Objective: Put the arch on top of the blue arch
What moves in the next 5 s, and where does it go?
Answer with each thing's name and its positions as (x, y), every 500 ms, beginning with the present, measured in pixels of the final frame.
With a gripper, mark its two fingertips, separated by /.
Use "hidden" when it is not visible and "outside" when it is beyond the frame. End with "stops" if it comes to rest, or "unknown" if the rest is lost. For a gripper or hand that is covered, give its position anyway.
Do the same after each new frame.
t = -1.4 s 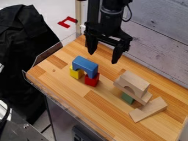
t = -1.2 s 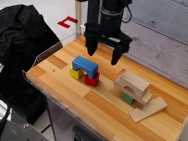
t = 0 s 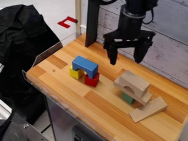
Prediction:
natural wooden arch block: (134, 84) (134, 84) (134, 84) (134, 84) (135, 84) (136, 84) (129, 69) (108, 54) (93, 51) (87, 51) (86, 54)
black robot gripper: (113, 65)/(138, 63) (123, 71)/(144, 66) (128, 77)/(147, 71) (130, 87)/(147, 80) (129, 94)/(146, 85) (132, 91)/(145, 85) (126, 77)/(137, 70) (106, 62)/(117, 55) (92, 58)/(101, 51) (86, 58)/(95, 51) (86, 61)/(94, 54)

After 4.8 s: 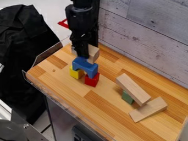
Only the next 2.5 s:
natural wooden arch block: (85, 51) (87, 57) (86, 59) stops
black robot gripper: (85, 58)/(93, 51) (86, 65)/(94, 57) (84, 67)/(94, 58) (89, 63)/(103, 57) (99, 56)/(118, 53) (107, 50)/(131, 51)

